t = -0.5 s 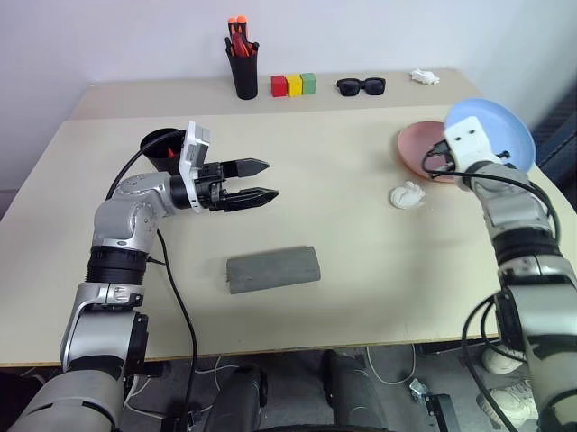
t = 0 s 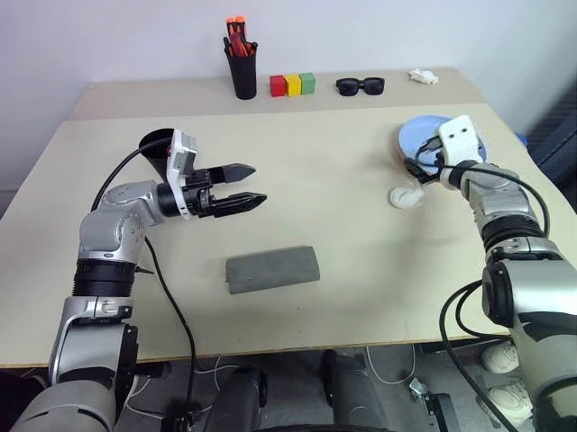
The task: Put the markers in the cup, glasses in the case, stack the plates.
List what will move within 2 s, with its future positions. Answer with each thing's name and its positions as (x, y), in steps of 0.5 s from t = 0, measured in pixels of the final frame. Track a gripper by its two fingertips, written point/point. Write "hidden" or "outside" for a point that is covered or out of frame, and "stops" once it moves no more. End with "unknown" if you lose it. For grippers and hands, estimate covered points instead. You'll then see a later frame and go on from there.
crumpled white tissue: (407, 195) (407, 195) (406, 184) (448, 140) (441, 161)
left gripper: (256, 169)/(268, 197) (262, 170)/(272, 196) (261, 168)/(270, 195) (252, 171)/(263, 198) (238, 177)/(251, 204)
right gripper: (404, 161)/(424, 149) (390, 196)/(421, 183) (398, 190)/(414, 183) (440, 140)/(456, 134) (433, 149)/(450, 149)

